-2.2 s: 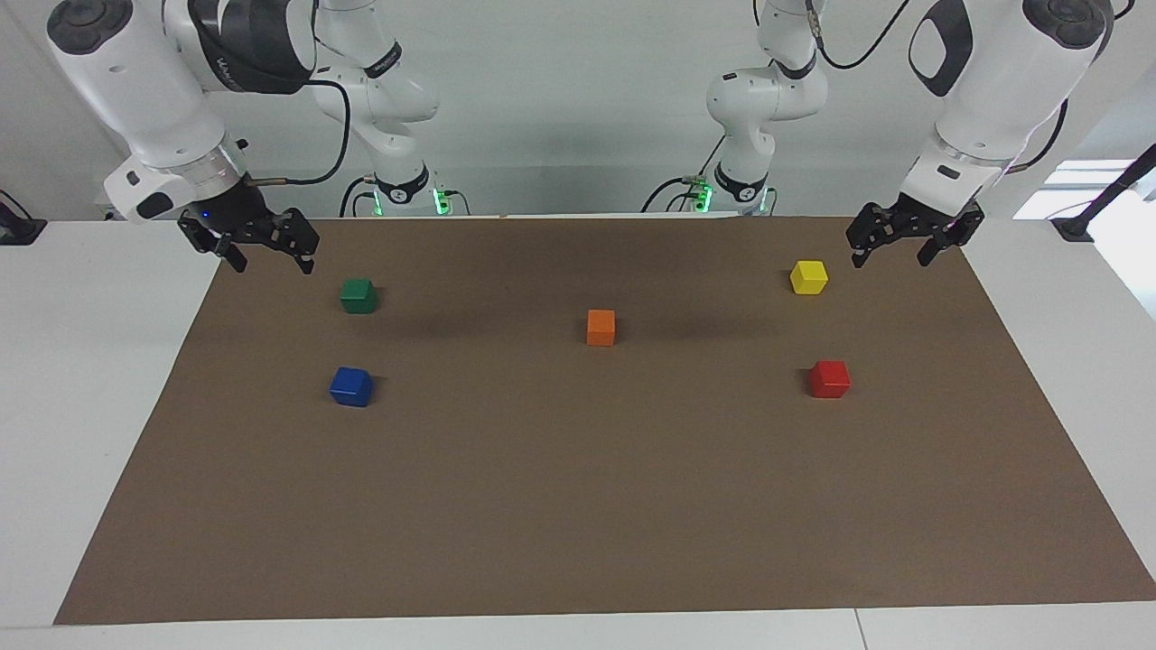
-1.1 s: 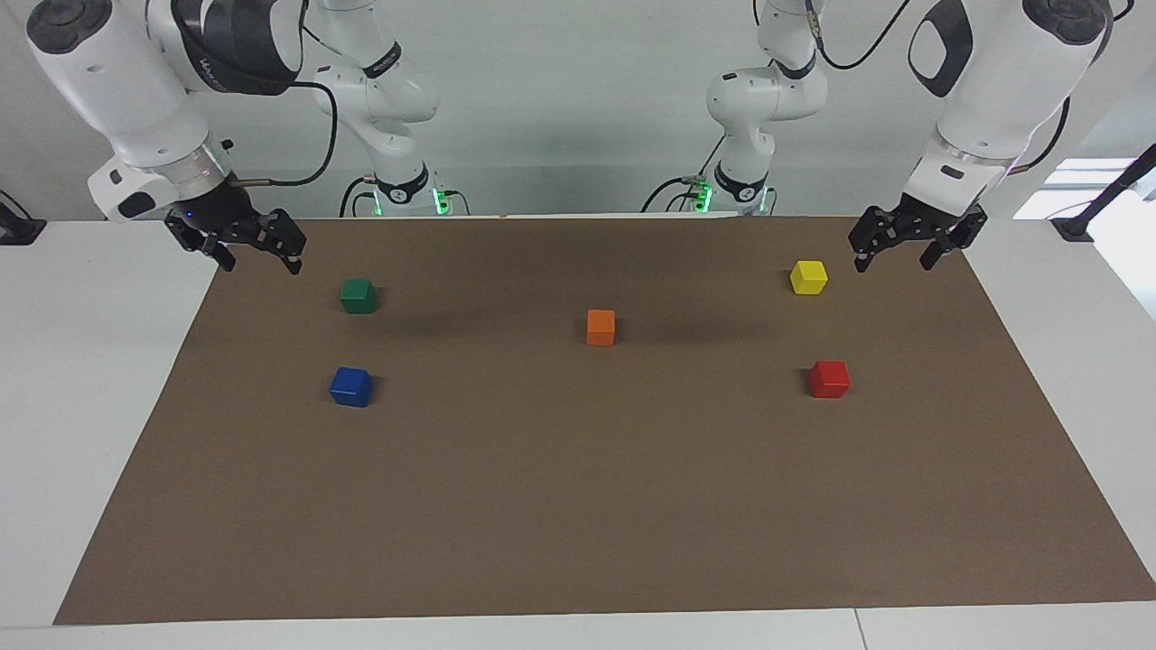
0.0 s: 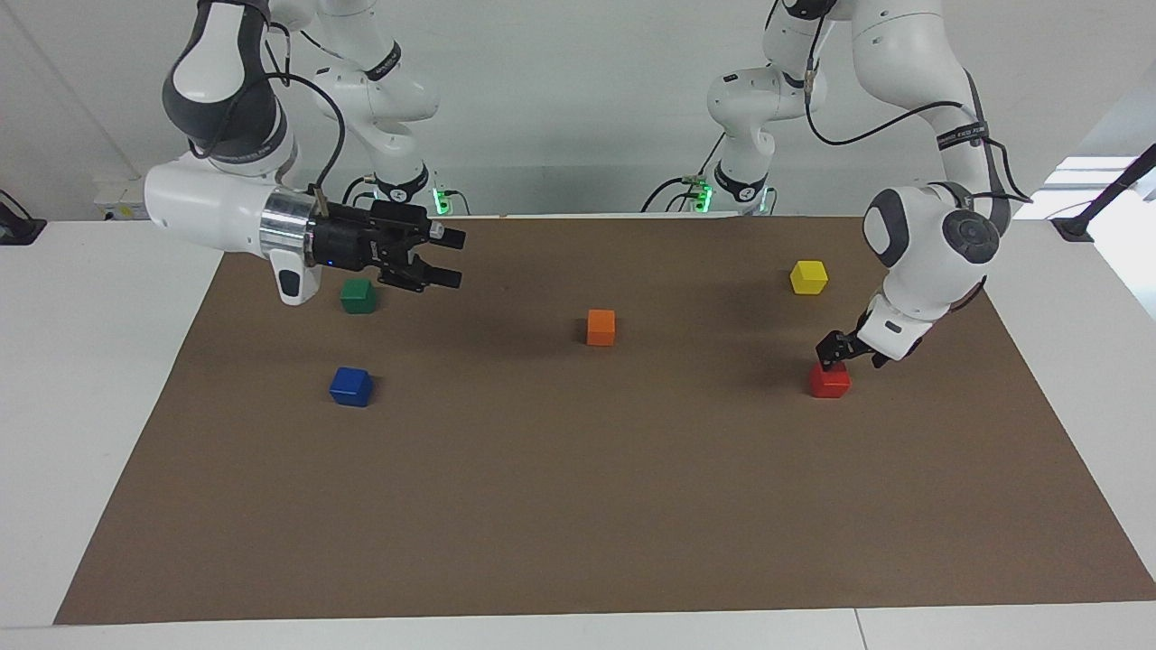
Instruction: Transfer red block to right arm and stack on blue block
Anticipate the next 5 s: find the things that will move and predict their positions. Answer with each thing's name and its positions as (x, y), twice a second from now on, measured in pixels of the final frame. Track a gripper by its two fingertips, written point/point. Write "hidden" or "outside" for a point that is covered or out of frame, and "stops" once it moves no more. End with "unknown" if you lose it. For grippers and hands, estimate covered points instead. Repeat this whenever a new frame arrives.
red block: (829, 379) (829, 379) (826, 378) (811, 324) (769, 263) (711, 232) (656, 242) (627, 245) (615, 245) (613, 259) (607, 268)
robot's left gripper: (826, 370)/(874, 366) (811, 384)/(858, 381) (818, 386)/(844, 385) (807, 340)/(831, 334) (760, 256)/(775, 241) (692, 237)/(693, 212) (668, 266)/(658, 236) (620, 259)/(611, 233) (624, 268)/(614, 243) (621, 280)/(609, 255) (614, 285)/(603, 260)
robot's right gripper: (461, 279)/(464, 242) (515, 300)/(508, 262) (578, 291)/(547, 257) (608, 279)/(573, 249) (616, 278)/(583, 248) (622, 278)/(590, 247) (622, 280)/(591, 248) (623, 282)/(592, 251) (623, 282)/(592, 251) (627, 283)/(597, 252) (630, 281)/(611, 259)

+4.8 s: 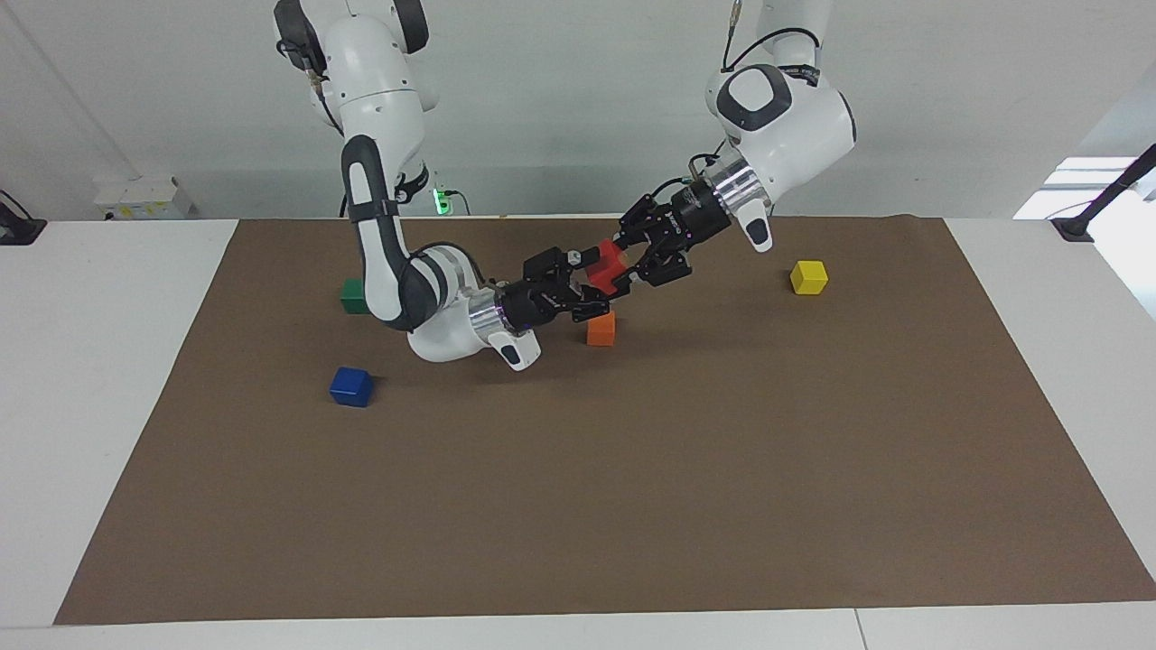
red block: (607, 267) (607, 269) (606, 270) (594, 276) (534, 271) (496, 271) (358, 316) (290, 350) (305, 369) (325, 372) (324, 370)
robot's left gripper: (614, 286)/(603, 261) (614, 286)/(603, 261) (620, 285)/(606, 257) (683, 290)/(663, 253) (792, 314)/(782, 282) (845, 322)/(866, 293) (837, 309)/(886, 292) (829, 304)/(881, 292) (816, 278)/(869, 267) (837, 266)/(894, 258) (838, 266)/(896, 259)
robot's right gripper: (628, 285)/(599, 253) (631, 281)/(614, 261) (631, 283)/(614, 263) (617, 293)/(604, 273) (543, 298)/(542, 277) (429, 320)/(447, 300) (316, 351)/(349, 342) (269, 359)/(310, 359) (291, 391)/(329, 391) (311, 386)/(345, 389) (312, 385)/(344, 389)

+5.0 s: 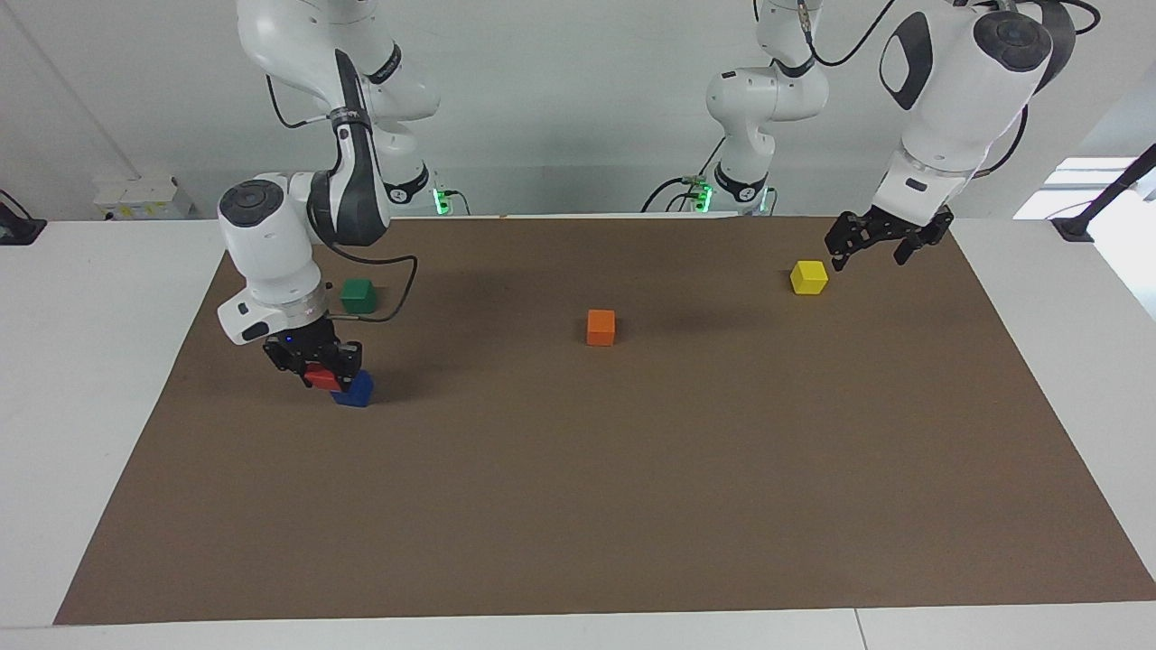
robot's right gripper: (312, 385)/(344, 388) (318, 388)/(349, 392) (321, 389)/(351, 393) (321, 389)/(351, 393) (321, 389)/(351, 393) (321, 388)/(352, 392) (321, 388)/(352, 392) (319, 383)/(363, 389) (312, 380)/(363, 387) (296, 346)/(353, 353) (286, 279)/(347, 281)

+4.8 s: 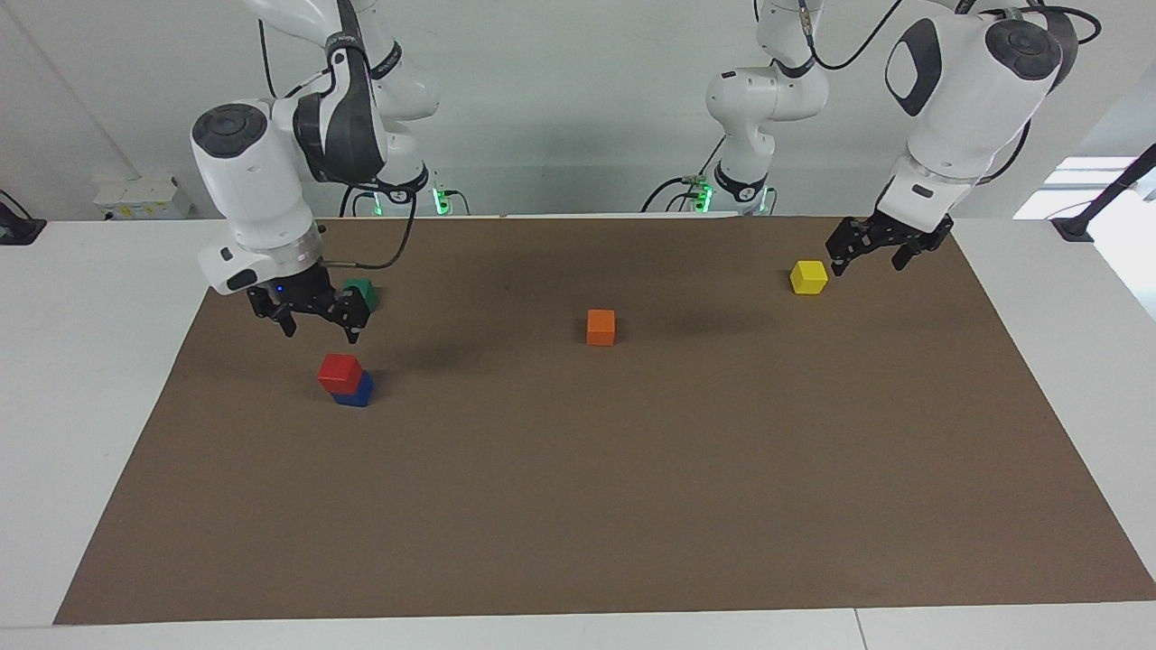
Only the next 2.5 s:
robot's right gripper: (292, 300)/(352, 305) (269, 268)/(331, 269) stops

